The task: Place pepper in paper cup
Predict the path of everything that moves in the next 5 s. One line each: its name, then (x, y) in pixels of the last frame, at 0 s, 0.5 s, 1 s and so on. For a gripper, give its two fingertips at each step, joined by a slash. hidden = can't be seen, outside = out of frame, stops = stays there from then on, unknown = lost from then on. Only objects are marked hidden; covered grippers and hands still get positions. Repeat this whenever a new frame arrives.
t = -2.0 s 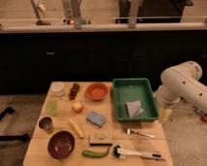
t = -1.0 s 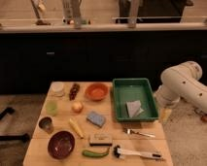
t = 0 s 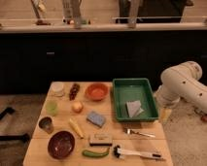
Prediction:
robot's right gripper: (160, 121)/(154, 97) (160, 121)/(154, 97) (160, 121)/(154, 97) (157, 127)/(153, 103) (146, 142)/(142, 114) (144, 146)/(140, 117) (141, 150)/(137, 121) outside/(118, 137) outside/(105, 146) outside/(102, 148) outside/(100, 147)

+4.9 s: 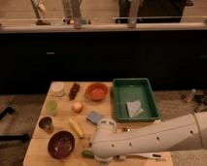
green chili pepper: (95, 154) (95, 154) (95, 154) (95, 154) (95, 158) (96, 158) (93, 155) (91, 153) (91, 152) (83, 145) (77, 137)
robot's right gripper: outside/(101, 147) outside/(99, 147) outside/(97, 148) outside/(96, 153) (96, 164)/(96, 161) (96, 161)/(96, 159) (95, 156)/(95, 154) (92, 154)/(92, 152) (91, 154)/(91, 152) (84, 147)/(84, 145) (77, 138)/(77, 136)

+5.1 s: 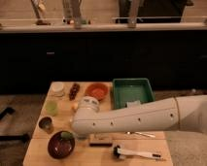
green chili pepper: (76, 135) (71, 127) (67, 119) (65, 114) (65, 114) (63, 113) (63, 101) (65, 92) (64, 88) (61, 86) (58, 82)
robot's right gripper: (77, 137)/(77, 135) (73, 128)/(73, 127) (69, 121)/(69, 120) (65, 116)/(65, 115) (65, 116)/(65, 115) (65, 115)/(65, 114) (64, 104)/(64, 103) (66, 94)/(66, 93) (66, 90)/(66, 89) (61, 88)/(61, 87) (59, 85)/(59, 84)

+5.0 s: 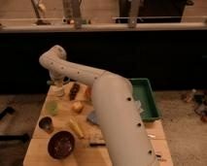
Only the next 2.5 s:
robot's right gripper: (59, 85)/(59, 84) (59, 84)/(59, 83) (60, 84)/(60, 83) (60, 85)/(60, 83) (60, 90)/(60, 79) (60, 93)/(60, 75)

